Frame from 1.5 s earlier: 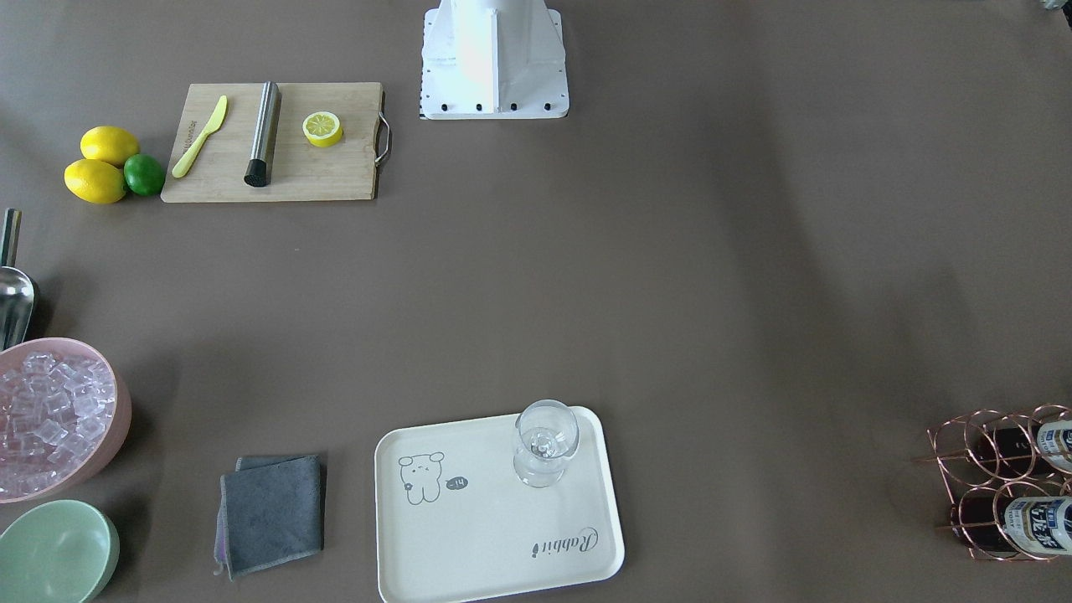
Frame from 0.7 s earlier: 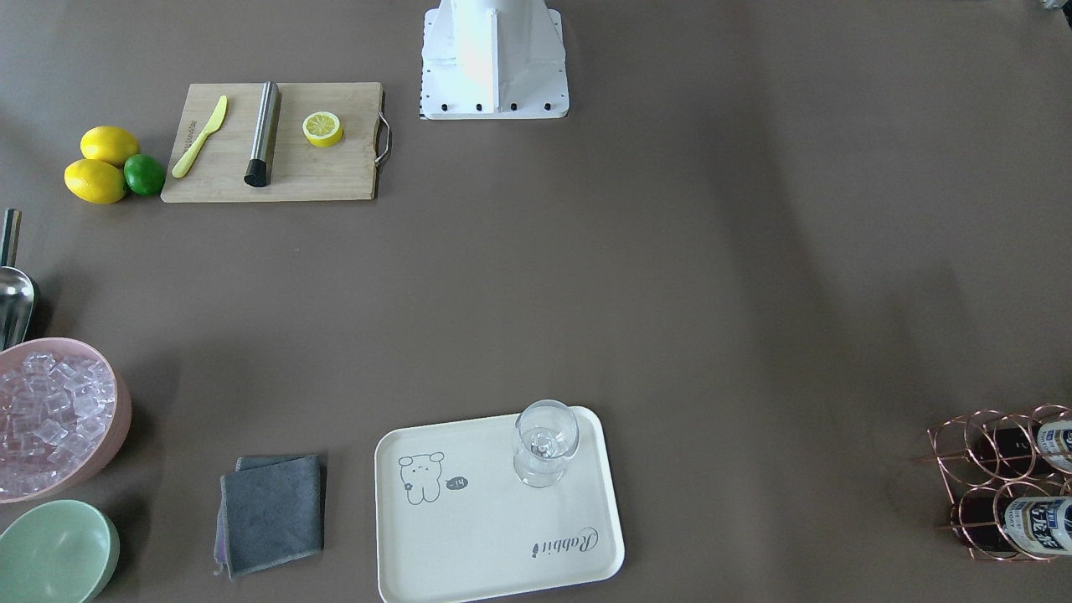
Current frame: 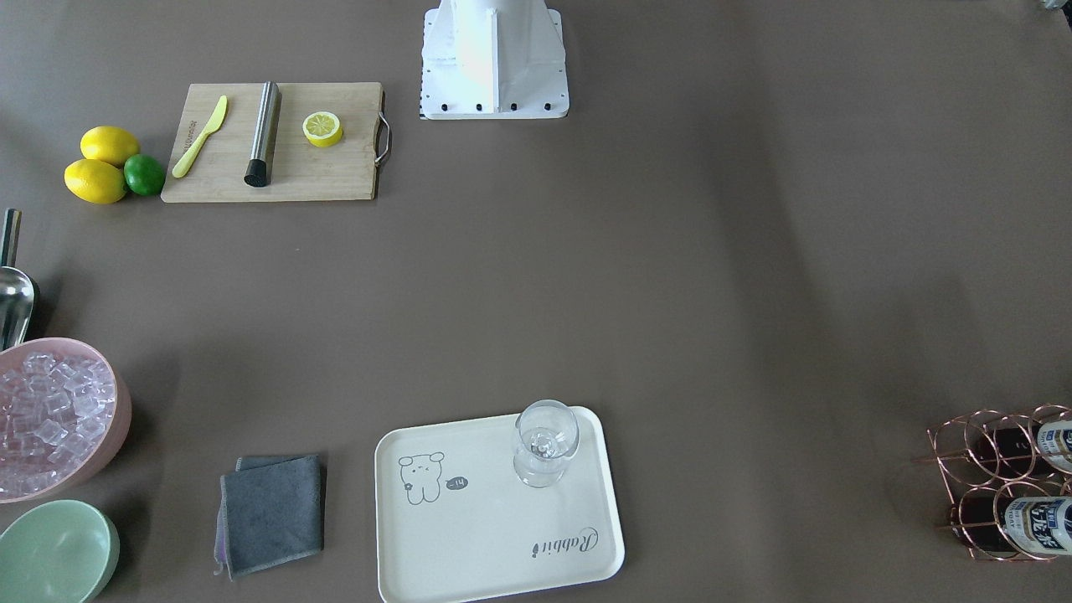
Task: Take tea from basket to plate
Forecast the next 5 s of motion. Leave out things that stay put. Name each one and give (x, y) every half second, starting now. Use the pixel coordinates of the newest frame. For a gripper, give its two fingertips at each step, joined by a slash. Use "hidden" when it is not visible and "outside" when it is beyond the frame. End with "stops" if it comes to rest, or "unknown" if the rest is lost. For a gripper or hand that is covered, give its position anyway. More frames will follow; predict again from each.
copper wire basket: (1025, 482) (1025, 482) (1025, 482) (1025, 482) (1025, 482) (1025, 482) (1025, 482) (1025, 482) (1025, 482) (1023, 469) (1020, 448)
tea bottle: (1027, 523) (1027, 523) (1027, 523) (1027, 523) (1027, 523) (1027, 523) (1027, 523) (1027, 523) (1027, 523) (1024, 510) (1020, 491)
tea bottle: (1039, 447) (1039, 447) (1039, 447) (1039, 447) (1039, 447) (1039, 447) (1039, 447) (1039, 447) (1039, 447) (1038, 434) (1037, 413)

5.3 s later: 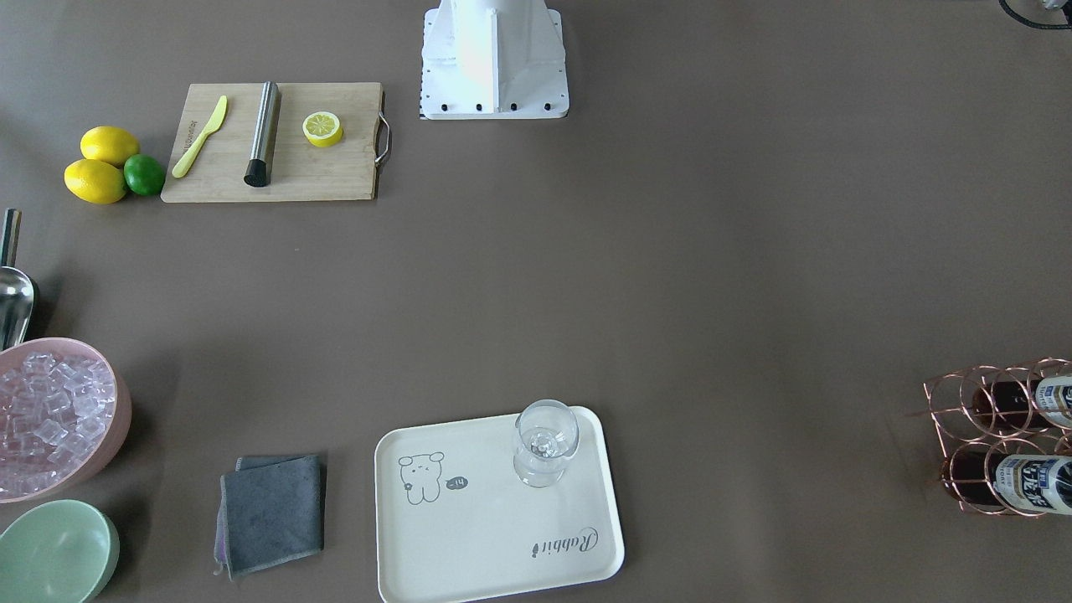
copper wire basket: (1018, 437) (940, 299) (859, 177) (752, 190) (645, 203) (572, 209) (550, 205) (527, 201) (502, 197) stops
tea bottle: (1018, 481) (912, 347) (806, 229) (702, 235) (597, 242) (524, 243) (495, 237) (466, 230) (440, 220) (432, 207) (435, 193)
tea bottle: (1037, 402) (946, 261) (853, 137) (748, 152) (643, 166) (572, 174) (551, 173) (529, 173) (504, 166) stops
tea bottle: hidden hidden (946, 199) (836, 208) (726, 217) (650, 224) (621, 227) (593, 230) (565, 219) (555, 217) (556, 223)
robot's left gripper: outside outside (1011, 87)/(1029, 106) (758, 56)/(767, 75) (636, 66)/(642, 84) (589, 73)/(594, 91) (553, 110)/(556, 128) (531, 107)/(533, 125) (501, 95)/(502, 113) stops

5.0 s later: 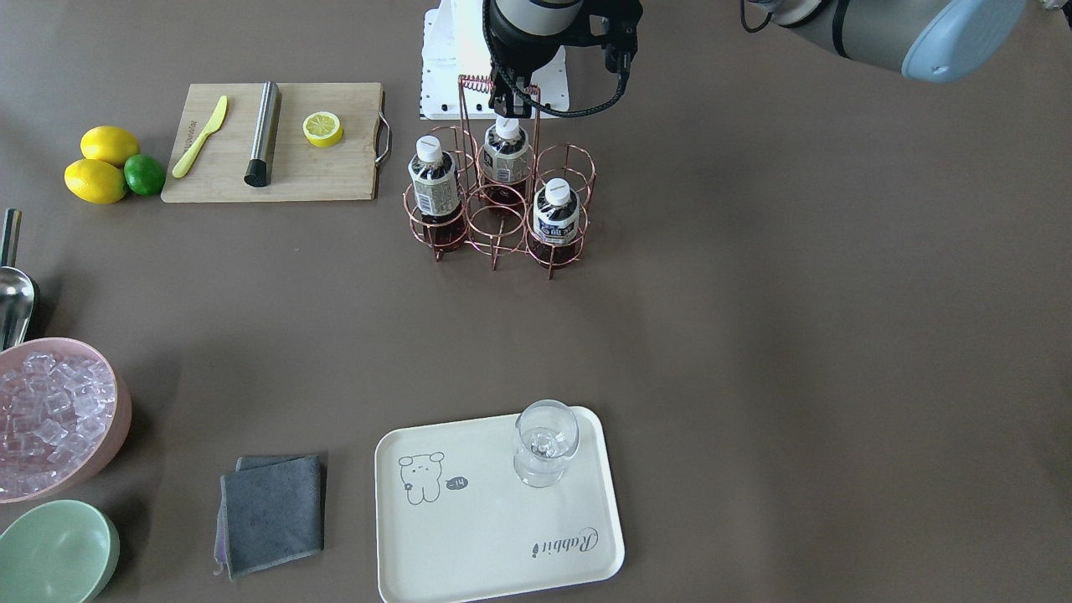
robot's right gripper: outside outside (57, 210)/outside (239, 199)/(191, 257) (361, 152)/(326, 213) (387, 152)/(350, 206) (425, 124)/(392, 173) (438, 119)/(405, 168) (442, 131)/(408, 177) (451, 138)/(419, 180) (451, 142)/(425, 178)

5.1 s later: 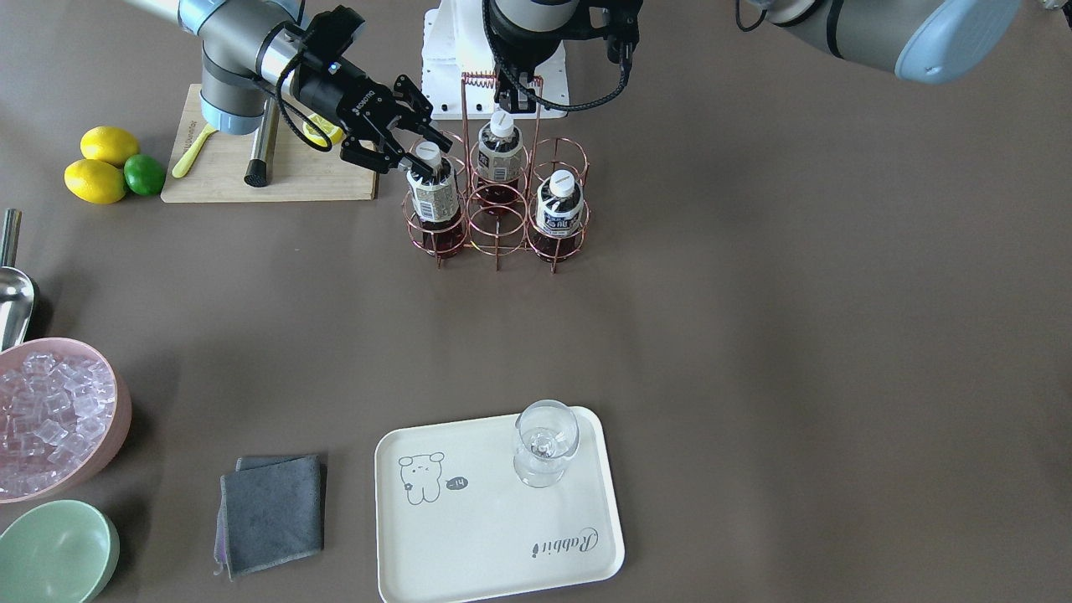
copper wire basket: (496, 189) (497, 189) (498, 189) (498, 189) (498, 189) (498, 189) (498, 189) (516, 184) (540, 178) (693, 240) (861, 309)
tea bottle: (435, 199) (431, 204) (433, 189) (435, 173) (412, 175) (388, 188) (361, 261) (368, 354) (384, 452) (400, 471) (416, 480)
tea bottle: (499, 159) (499, 159) (499, 159) (499, 159) (499, 159) (499, 159) (499, 159) (518, 154) (542, 148) (696, 207) (864, 273)
tea bottle: (559, 216) (561, 216) (561, 216) (561, 216) (561, 216) (561, 216) (561, 216) (584, 208) (613, 197) (773, 266) (946, 343)
robot's left gripper: (499, 88)/(501, 106) (500, 88)/(502, 105) (500, 88)/(502, 106) (500, 89)/(502, 106) (500, 90)/(502, 107) (500, 90)/(502, 108) (500, 89)/(502, 106) (527, 50)/(530, 68) (566, 47)/(570, 65) (729, 102)/(732, 121) (999, 190)/(1003, 213)
robot's right gripper: (450, 146)/(430, 175) (441, 158)/(429, 175) (439, 152)/(426, 169) (447, 121)/(432, 139) (439, 97)/(423, 115) (400, 126)/(381, 144) (377, 211)/(355, 229) (372, 299)/(347, 320) (391, 416)/(362, 438) (393, 498)/(362, 519) (415, 480)/(387, 499)

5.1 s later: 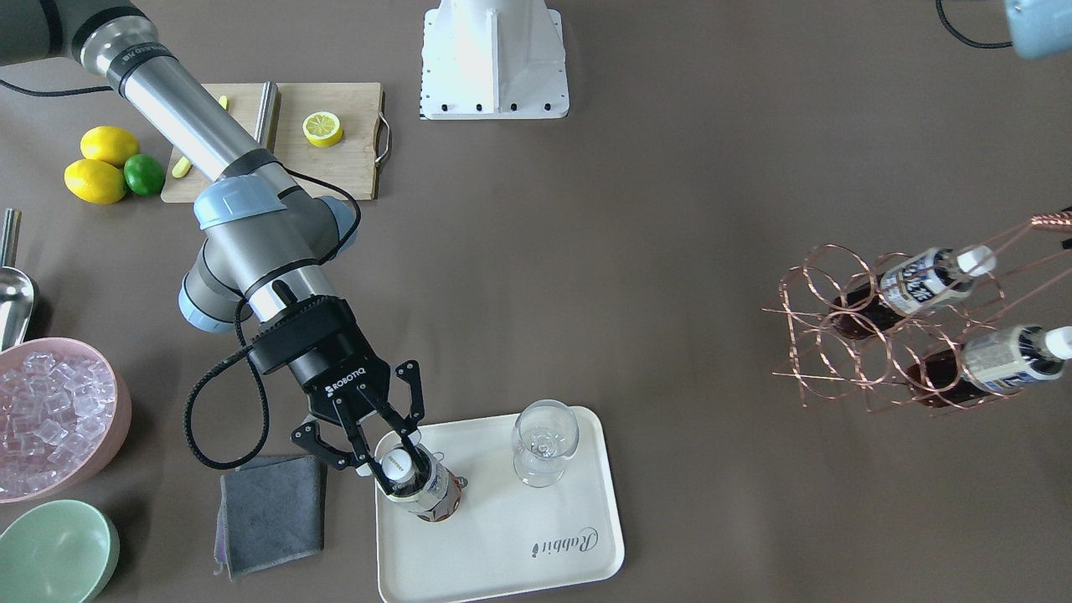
copper wire basket: (905, 327) (942, 375) (979, 423) (985, 430) stops
tea bottle: (908, 290) (948, 332) (988, 375) (996, 386) stops
tea bottle: (992, 363) (1023, 403) (1054, 443) (1059, 452) stops
robot's right gripper: (422, 473)/(394, 492) (435, 460)/(409, 478) (445, 441)/(391, 477) (443, 405)/(371, 454) (420, 361)/(355, 413) (403, 315)/(346, 365) (359, 275)/(306, 320) (238, 276)/(176, 312) (75, 267)/(5, 283) outside outside

